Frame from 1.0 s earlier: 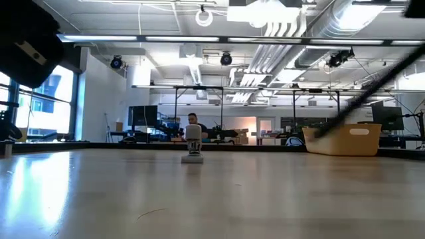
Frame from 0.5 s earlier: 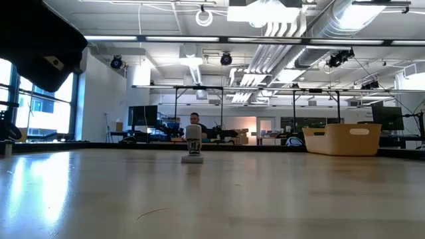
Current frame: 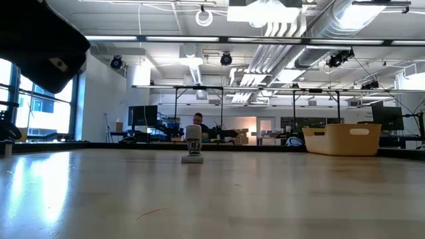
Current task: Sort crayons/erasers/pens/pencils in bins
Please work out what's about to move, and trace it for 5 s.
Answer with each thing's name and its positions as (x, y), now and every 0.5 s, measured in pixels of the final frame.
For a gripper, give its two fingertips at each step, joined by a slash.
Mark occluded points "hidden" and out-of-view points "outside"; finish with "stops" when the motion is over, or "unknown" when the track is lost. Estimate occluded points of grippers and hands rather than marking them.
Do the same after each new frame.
robot's left gripper: (93, 54)/(93, 54) (87, 54)/(87, 53) (108, 59)/(108, 59) (166, 16)/(166, 16) (205, 40)/(205, 40) (169, 63)/(169, 63) (143, 65)/(143, 65) (137, 61)/(137, 61) (123, 53)/(123, 53) (112, 54)/(112, 54) (113, 56)/(113, 56)
robot's right gripper: outside outside outside (367, 31)/(367, 32) (277, 60)/(277, 60) (312, 56)/(312, 56) (327, 57)/(327, 57) (325, 63)/(325, 63) (324, 64)/(324, 64) (325, 66)/(325, 66) (323, 71)/(323, 71)

